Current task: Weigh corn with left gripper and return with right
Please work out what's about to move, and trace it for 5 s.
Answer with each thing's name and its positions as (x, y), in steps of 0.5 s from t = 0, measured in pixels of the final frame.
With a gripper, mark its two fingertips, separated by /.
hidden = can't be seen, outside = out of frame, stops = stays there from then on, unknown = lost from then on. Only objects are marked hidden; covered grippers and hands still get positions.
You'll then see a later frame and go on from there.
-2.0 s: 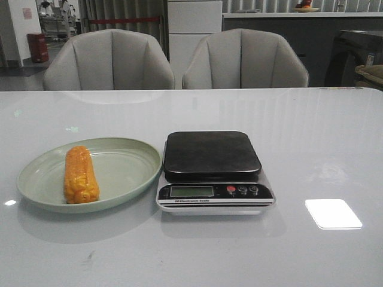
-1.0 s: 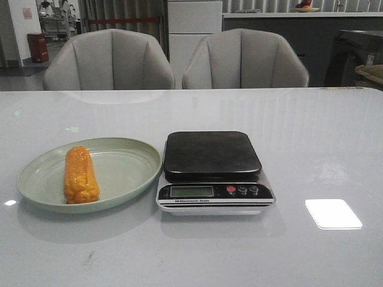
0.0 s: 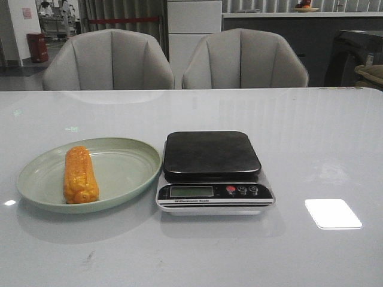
orange corn cob: (81, 175) (81, 175) (81, 175) (81, 175) (101, 162) (141, 139) (189, 146) (200, 146) stops
robot's left gripper: outside outside outside (60, 157)/(101, 152) (94, 188)/(117, 185) (150, 144)/(169, 142) (189, 162)/(217, 156) (199, 152)/(232, 144) (123, 102)/(159, 93) outside outside

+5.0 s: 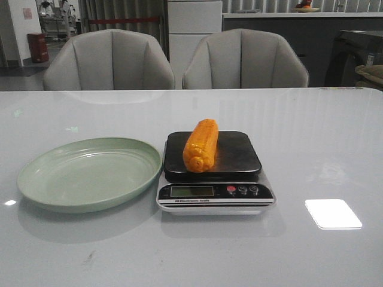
orange corn cob: (201, 146) (201, 146) (201, 146) (201, 146) (201, 146) (201, 146) (201, 146) (147, 139) (90, 132) (84, 160) (84, 175)
robot's right gripper: outside outside outside outside outside (235, 76)/(286, 82) (182, 125)/(229, 132) (184, 154)/(215, 159) (71, 138)/(107, 145) (56, 168)/(100, 178) (147, 69)/(191, 77)

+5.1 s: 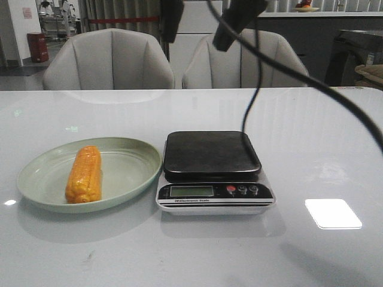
robot's right gripper: (168, 47)/(213, 55) outside outside outside outside outside outside outside outside outside outside

